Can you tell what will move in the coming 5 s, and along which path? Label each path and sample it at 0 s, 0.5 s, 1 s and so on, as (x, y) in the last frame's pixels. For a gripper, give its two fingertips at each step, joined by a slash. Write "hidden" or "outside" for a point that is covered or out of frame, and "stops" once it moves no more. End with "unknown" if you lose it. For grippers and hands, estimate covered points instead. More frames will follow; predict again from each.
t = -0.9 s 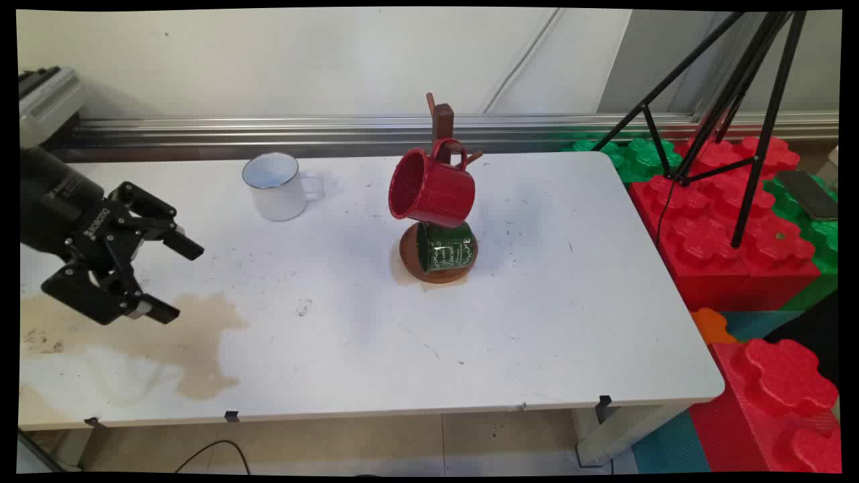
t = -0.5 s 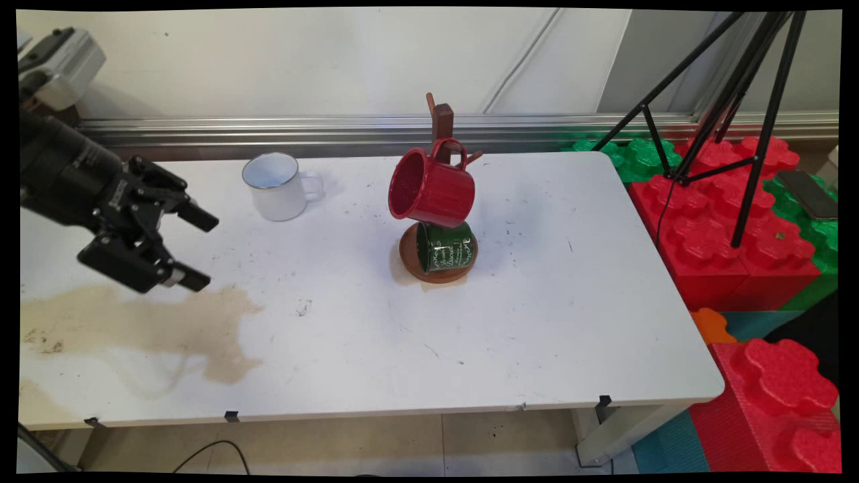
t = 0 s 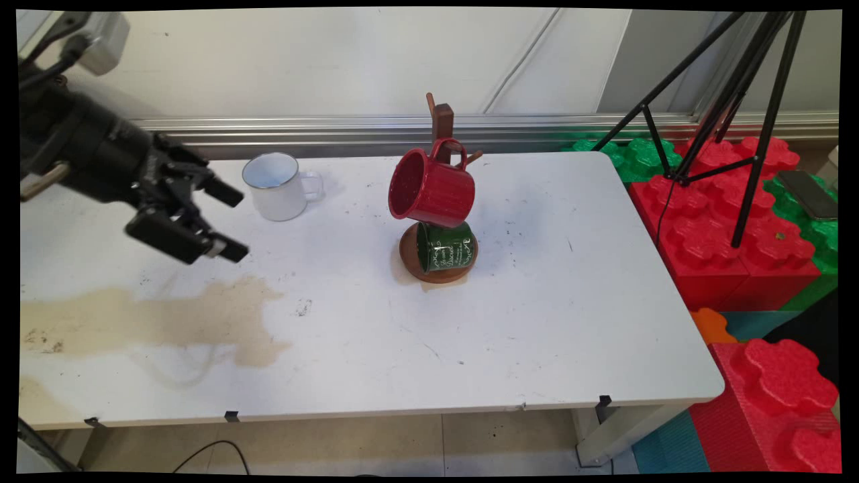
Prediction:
red mug: (432, 185) (432, 185) (432, 185) (432, 185) (432, 185) (433, 185) (434, 185) (428, 183) (434, 178) (439, 180) (411, 181)
black robot gripper: (244, 255)/(240, 200) (315, 226)/(298, 175) (371, 223)/(351, 176) (426, 221)/(404, 180) (451, 223)/(428, 184) (458, 226)/(438, 193) (454, 219)/(448, 209) (445, 216)/(439, 206) (448, 209)/(443, 201) (449, 214)/(445, 206) (416, 217)/(413, 209)

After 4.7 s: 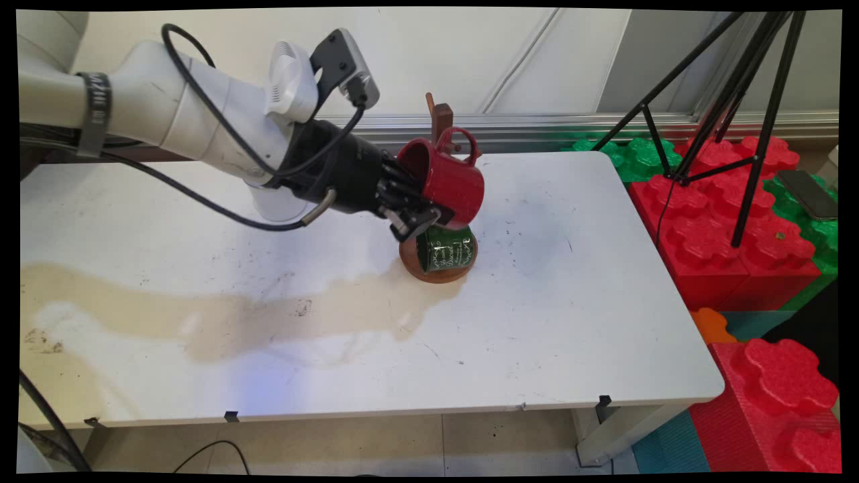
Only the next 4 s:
red mug: (440, 181) (396, 182) (352, 182) (317, 185) (318, 195) (319, 206) (321, 216) (324, 226) (325, 234)
black robot gripper: (450, 216)/(446, 208) (400, 217)/(396, 209) (350, 219)/(347, 211) (310, 221)/(307, 213) (308, 228)/(307, 220) (307, 236)/(306, 227) (307, 243)/(307, 235) (309, 250)/(309, 243) (309, 258)/(309, 250)

